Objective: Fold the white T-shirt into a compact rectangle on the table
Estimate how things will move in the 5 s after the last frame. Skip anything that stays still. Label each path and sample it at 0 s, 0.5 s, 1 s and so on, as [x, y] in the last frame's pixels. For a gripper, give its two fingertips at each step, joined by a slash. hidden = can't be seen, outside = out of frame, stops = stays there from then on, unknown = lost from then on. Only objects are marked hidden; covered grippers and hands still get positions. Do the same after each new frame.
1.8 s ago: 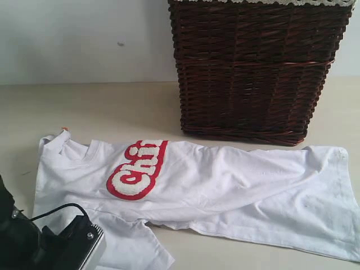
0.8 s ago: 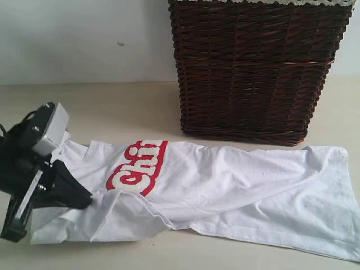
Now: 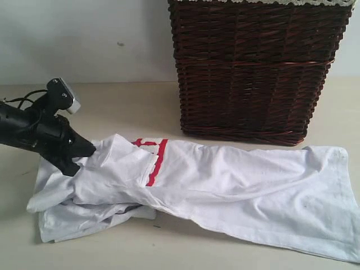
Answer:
white T-shirt: [198, 190] [198, 191] [198, 191] [198, 191] [198, 191] [198, 191] [193, 201] [193, 204] [195, 203] [200, 194] [204, 190]
robot's left gripper: [108, 144]/[108, 144] [103, 131]/[119, 152] [125, 157]/[118, 190] [121, 218]/[111, 256] [124, 210]/[119, 241] [126, 216]/[125, 217] [122, 237]/[121, 239] outside [117, 185]/[117, 186] [126, 142]/[127, 143] [127, 116]/[131, 128]

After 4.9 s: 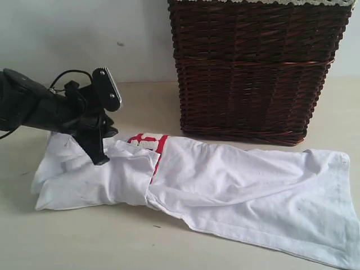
white T-shirt: [204, 190] [204, 190] [205, 187] [205, 186] [205, 186] [204, 191] [199, 211] [199, 220] stops
robot's left gripper: [127, 124]/[129, 131] [138, 128]/[144, 151] [125, 146]/[125, 150] [139, 122]/[140, 125] [126, 116]/[128, 118] [133, 161]/[134, 163] [131, 215]/[131, 218] [152, 197]/[152, 200] [111, 170]/[112, 173] [82, 196]/[84, 198] [69, 193]/[71, 196]

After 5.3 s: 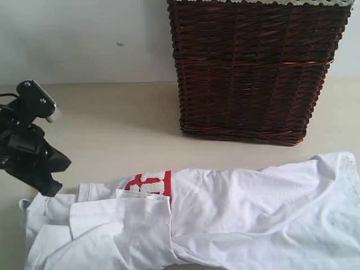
robot's left gripper: [81, 154]/[83, 157] [76, 229]/[77, 232] [67, 246]/[68, 250] [82, 196]/[84, 198] [95, 208]/[96, 211] [96, 189]/[98, 191] [93, 184]/[106, 199] [82, 212]/[93, 228] [87, 207]/[94, 214] [99, 185]/[99, 186] [84, 149]/[95, 159]

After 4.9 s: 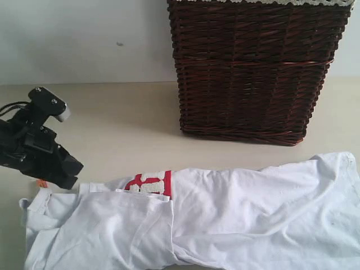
white T-shirt: [198, 221] [198, 220] [198, 216] [200, 208] stops
robot's left gripper: [94, 164]/[98, 168] [129, 196]/[129, 196] [130, 216]/[130, 217] [128, 171]/[132, 180] [64, 151]/[104, 160] [54, 153]/[98, 158] [55, 154]/[100, 159] [49, 148]/[96, 151] [39, 140]/[88, 143] [62, 173]/[106, 176] [57, 173]/[100, 180]

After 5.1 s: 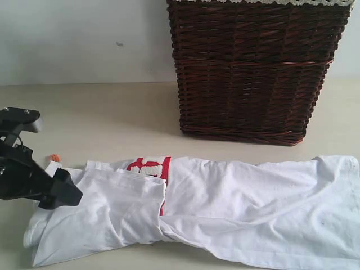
white T-shirt: [200, 208] [200, 208] [200, 208] [200, 208] [198, 207] [188, 204] [155, 200] [111, 191] [81, 173] [101, 166] [167, 178]
robot's left gripper: [53, 176]/[95, 189] [36, 170]/[83, 180] [33, 178]/[82, 186] [41, 188]/[89, 194] [53, 194]/[96, 201] [71, 191]/[78, 193] [36, 152]/[45, 153] outside outside [20, 99]/[30, 101] [131, 121]/[139, 126]

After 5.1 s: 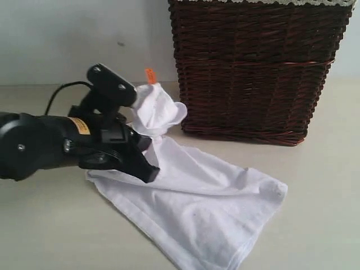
white T-shirt: [186, 183] [222, 197] [192, 178] [142, 161] [115, 150] [135, 155] [179, 173] [213, 196] [230, 213] [226, 214] [222, 214]
robot's left gripper: [156, 132]/[163, 137] [204, 136]/[211, 143] [134, 102]/[141, 105] [33, 80]/[43, 81] [13, 50]/[23, 51] [90, 63]/[99, 66] [172, 121]/[179, 125] [220, 157]/[228, 164] [228, 205]/[250, 234] [220, 154]/[249, 188] [200, 179]/[200, 179]

